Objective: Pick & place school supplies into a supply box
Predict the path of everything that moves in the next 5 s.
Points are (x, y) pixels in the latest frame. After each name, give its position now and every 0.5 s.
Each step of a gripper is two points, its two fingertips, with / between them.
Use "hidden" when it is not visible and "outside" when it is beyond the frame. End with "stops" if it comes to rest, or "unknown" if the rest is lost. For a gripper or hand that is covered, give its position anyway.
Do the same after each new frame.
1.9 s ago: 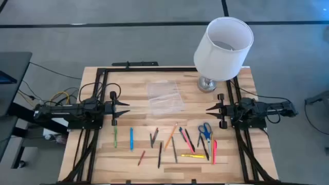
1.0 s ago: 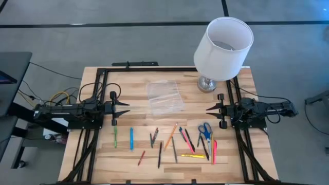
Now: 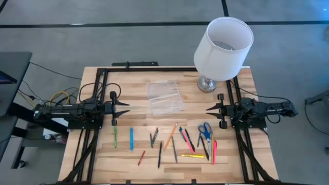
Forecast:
robot's left gripper: (130, 106)/(130, 110) (130, 107)/(130, 112) (128, 99)/(128, 100) (126, 94)/(127, 95) (125, 104)/(123, 106) (137, 106)/(136, 109) (144, 110)/(144, 114) (135, 124)/(136, 126) (124, 127)/(127, 128) (111, 131)/(115, 133) (114, 135)/(118, 137)
robot's right gripper: (206, 113)/(206, 111) (206, 113)/(206, 111) (206, 112)/(206, 110) (216, 105)/(214, 103) (223, 95)/(221, 94) (236, 90)/(234, 88) (207, 100)/(207, 98) (200, 107)/(201, 105) (199, 110)/(200, 109) (199, 107)/(200, 105) (199, 107)/(200, 105)

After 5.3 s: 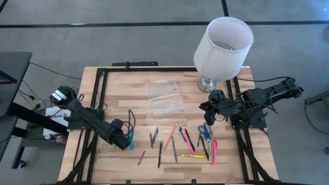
green pen: (115, 137) hidden hidden hidden hidden hidden hidden (130, 126) (142, 119) (155, 111) (162, 105)
robot's left gripper: (113, 135)/(117, 137) (113, 138)/(117, 139) (116, 137)/(120, 139) (119, 138)/(120, 138) (119, 137)/(119, 138) (119, 137)/(120, 137) (123, 134)/(124, 134) (134, 124)/(134, 124) (150, 101)/(151, 101) (162, 102)/(162, 103) (164, 105)/(165, 108)

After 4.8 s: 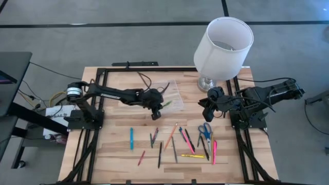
blue-handled scissors: (207, 136) (207, 136) (207, 136) (207, 136) (207, 136) (207, 136) (207, 136) (208, 136) (206, 134) (201, 126) (188, 111)
robot's left gripper: (162, 106)/(163, 108) (166, 102)/(166, 106) (161, 104)/(161, 108) (153, 101)/(153, 105) (153, 99)/(153, 103) (152, 99)/(153, 103) (151, 99)/(152, 104) (151, 99)/(152, 104) (151, 99)/(152, 103) (151, 99)/(152, 103) (145, 101)/(146, 105)
robot's right gripper: (198, 103)/(200, 102) (200, 105)/(201, 103) (209, 125)/(210, 124) (211, 143)/(213, 143) (207, 134)/(209, 133) (204, 128)/(206, 127) (203, 131)/(208, 129) (205, 131)/(206, 130) (202, 127)/(204, 126) (199, 123)/(201, 122) (185, 109)/(187, 108)

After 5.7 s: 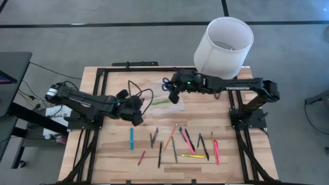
green pen: (162, 102) (162, 102) (163, 104) (168, 107) (169, 107) (170, 107) (170, 107) (168, 105) (166, 103) stops
blue-handled scissors: (171, 90) (168, 96) (171, 102) (172, 111) (173, 113) (174, 115) (174, 116) (171, 114) (168, 111) stops
clear plastic supply box: (165, 98) (165, 98) (167, 100) (172, 103) (173, 103) (174, 103) (174, 103) (172, 102) (170, 100) stops
robot's left gripper: (138, 103)/(140, 107) (123, 102)/(127, 106) (122, 100)/(126, 104) (122, 100)/(126, 104) (122, 100)/(126, 103) (122, 99)/(126, 102) (122, 98)/(126, 102) (122, 99)/(126, 102) (122, 99)/(126, 102) (122, 102)/(125, 106) (123, 116)/(127, 118)
robot's right gripper: (165, 87)/(166, 85) (163, 94)/(163, 92) (165, 102)/(165, 100) (165, 110)/(165, 108) (165, 114)/(165, 110) (165, 111)/(166, 106) (174, 117)/(175, 113) (166, 114)/(167, 110) (162, 104)/(164, 101) (160, 112)/(161, 108) (170, 105)/(172, 100)

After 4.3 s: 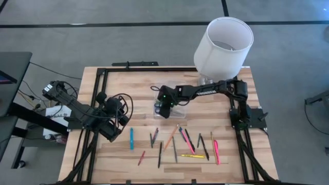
blue marker: (131, 139) (131, 139) (131, 139) hidden hidden hidden hidden hidden (145, 130) (159, 112) (162, 102)
robot's left gripper: (122, 99)/(126, 102) (121, 112)/(125, 115) (124, 123)/(128, 125) (127, 131)/(131, 132) (128, 133)/(133, 134) (130, 136)/(135, 137) (131, 137)/(133, 138) (134, 137)/(135, 139) (146, 134)/(146, 135) (162, 112)/(163, 113) (166, 100)/(166, 102)
robot's right gripper: (161, 109)/(162, 106) (164, 106)/(166, 102) (181, 108)/(182, 103) (190, 115)/(192, 109) (196, 116)/(198, 110) (196, 114)/(197, 109) (195, 112)/(197, 107) stops

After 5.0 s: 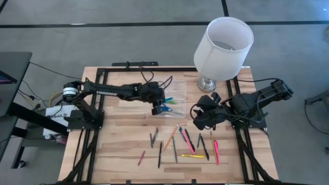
blue marker: (162, 102) (166, 105) (170, 105) stops
pink highlighter: (216, 152) (216, 152) (216, 152) (216, 152) hidden hidden hidden hidden (209, 149) stops
yellow pencil: (214, 147) (214, 147) (214, 147) (214, 147) (214, 147) (214, 147) hidden hidden (205, 146) stops
robot's right gripper: (194, 110)/(197, 106) (194, 109)/(197, 105) (195, 112)/(198, 109) (208, 136)/(213, 135) (213, 155)/(218, 154) (218, 156)/(223, 155) (216, 154)/(220, 153) (213, 151)/(216, 151) (205, 151)/(207, 150) (203, 148)/(206, 148) (205, 147)/(209, 146)

